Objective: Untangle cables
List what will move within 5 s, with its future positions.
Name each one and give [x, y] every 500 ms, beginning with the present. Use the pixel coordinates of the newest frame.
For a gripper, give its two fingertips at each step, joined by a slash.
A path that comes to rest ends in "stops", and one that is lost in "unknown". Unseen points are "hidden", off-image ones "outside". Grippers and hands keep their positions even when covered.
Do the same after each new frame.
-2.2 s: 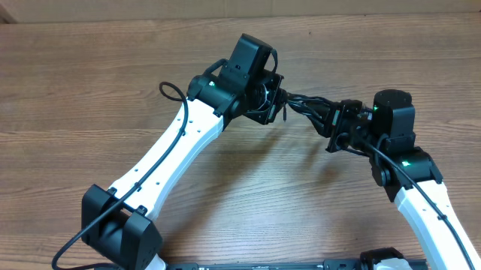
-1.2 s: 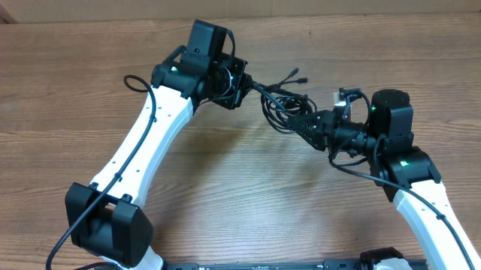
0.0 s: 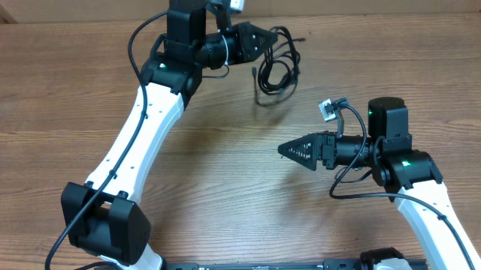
tangled black cable bundle: [278, 68] [270, 90] [251, 110] [248, 120] [265, 120] [279, 122] [296, 110] [310, 110] [320, 114] [326, 116] [328, 115]
robot's left gripper: [275, 38]/[275, 38] [269, 71]/[270, 71] [252, 93]/[252, 93] [254, 99]/[254, 99] [262, 89]/[262, 89] [275, 86]/[275, 85] [278, 65]/[278, 65] [286, 67]/[287, 67] [298, 77]/[298, 77] [303, 81]/[303, 80] [306, 83]/[306, 83]
robot's right gripper: [280, 150]/[293, 145] [281, 147]/[294, 144] [286, 141]/[307, 145] [297, 141]/[324, 150] [322, 133]/[356, 140] [312, 128]/[341, 132] [319, 103]/[322, 136] [316, 101]/[313, 117] [321, 102]/[318, 113] [323, 103]/[320, 114] [329, 105]/[326, 114]

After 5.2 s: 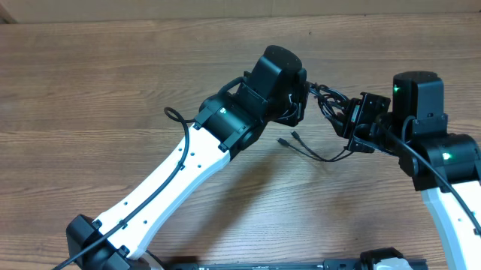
tangled black cable bundle: [329, 115] [325, 110] [321, 106] [303, 102] [298, 97] [300, 96] [315, 93] [316, 95] [299, 103] [283, 117] [274, 125]
robot's left gripper: [306, 83]/[306, 83] [307, 84]/[307, 83] [297, 78]/[297, 78] [269, 61]/[269, 61] [265, 58]/[265, 58] [273, 63]/[273, 62] [299, 50]/[299, 50] [292, 52]/[293, 52] [285, 75]/[285, 75] [279, 97]/[280, 97] [268, 104]/[268, 105]
robot's right gripper: [332, 109]/[330, 117] [337, 116]/[337, 116] [332, 104]/[332, 104] [317, 114]/[317, 114] [305, 115]/[325, 125] [314, 103]/[332, 120] [322, 121]/[331, 125] [346, 129]/[346, 129] [336, 124]/[361, 135] [312, 125]/[340, 132] [302, 127]/[326, 124]

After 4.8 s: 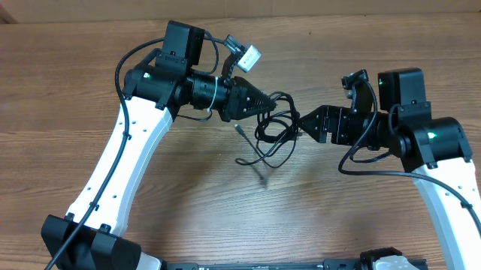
tangled black cable bundle: [276, 130] [271, 117] [289, 128] [299, 143] [297, 142] [294, 142] [293, 142] [298, 144] [303, 136] [306, 109] [300, 110]
robot's left gripper: [273, 105]/[274, 105] [264, 95]/[264, 95] [267, 97]/[267, 97] [294, 119]/[294, 119] [305, 131]/[305, 131] [303, 126]/[303, 126] [297, 115]/[297, 115] [297, 119]/[297, 119] [293, 96]/[288, 125] [262, 88]/[280, 105] [266, 91]/[278, 109]
robot's right gripper: [301, 124]/[326, 126] [303, 136]/[325, 126] [309, 128]/[332, 120] [315, 120]/[337, 110] [321, 114]/[340, 110] [318, 116]/[335, 112] [309, 144]/[326, 129] [314, 138]/[314, 138] [317, 127]/[318, 127] [319, 105]/[319, 105] [314, 105]/[314, 105]

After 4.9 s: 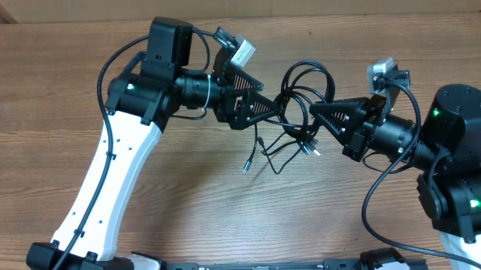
robot's left gripper: [263, 88]/[279, 109] [279, 102]/[284, 113] [282, 106]/[282, 106] [282, 92]/[282, 92] [282, 92]/[282, 92] [289, 98]/[289, 98] [289, 97]/[289, 98] [267, 85]/[268, 85] [246, 74]/[258, 85] [251, 98]/[259, 109] [265, 99]/[278, 123]
robot's right gripper: [314, 106]/[314, 106] [311, 106]/[311, 106] [312, 108]/[312, 108] [308, 107]/[308, 107] [304, 112]/[309, 107] [300, 114]/[304, 110] [305, 115]/[305, 115] [306, 116]/[306, 116] [308, 116]/[308, 116] [300, 116]/[300, 116] [296, 124]/[297, 124]

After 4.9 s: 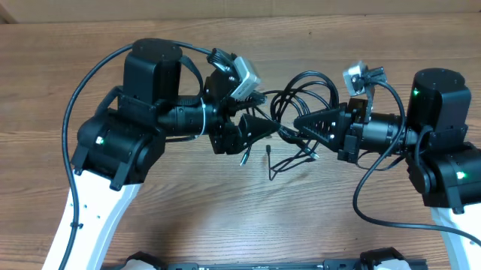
robot's left gripper: [266, 102]/[277, 126] [268, 99]/[278, 115] [272, 105]/[276, 111] [274, 107]/[274, 107] [268, 97]/[268, 97] [264, 77]/[264, 77] [261, 111]/[262, 112] [271, 105]/[279, 113] [284, 110]/[292, 119] [291, 116]/[293, 118] [294, 121]/[294, 122]
robot's right gripper: [298, 121]/[298, 121] [295, 127]/[295, 127] [295, 126]/[295, 126] [295, 126]/[295, 126] [296, 127]/[296, 127] [299, 131]/[299, 131] [297, 124]/[297, 124] [296, 128]/[296, 128] [296, 128]/[296, 128] [295, 124]/[295, 124] [297, 122]/[297, 122]

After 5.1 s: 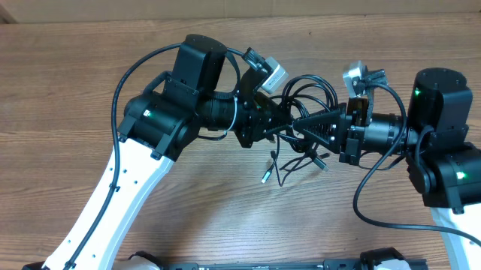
tangled black cable bundle: [304, 122] [306, 122] [306, 118] [305, 114] [305, 116] [305, 117] [307, 110] [306, 113] stops
robot's left gripper: [294, 122]/[294, 122] [292, 124]/[295, 128] [287, 121]/[291, 126] [279, 114]/[286, 121] [273, 108]/[283, 118] [284, 115]/[284, 115] [288, 90]/[288, 90] [286, 67]/[286, 68] [247, 70]/[250, 74] [268, 91]/[284, 111] [267, 89]/[284, 106]
robot's right gripper: [297, 122]/[297, 122] [297, 120]/[297, 120] [299, 116]/[299, 116] [301, 113]/[301, 113] [300, 116]/[300, 116] [299, 117]/[299, 116] [304, 117]/[304, 117] [305, 120]/[305, 120] [306, 117]/[306, 117] [302, 117]/[302, 117] [301, 119]/[301, 119]

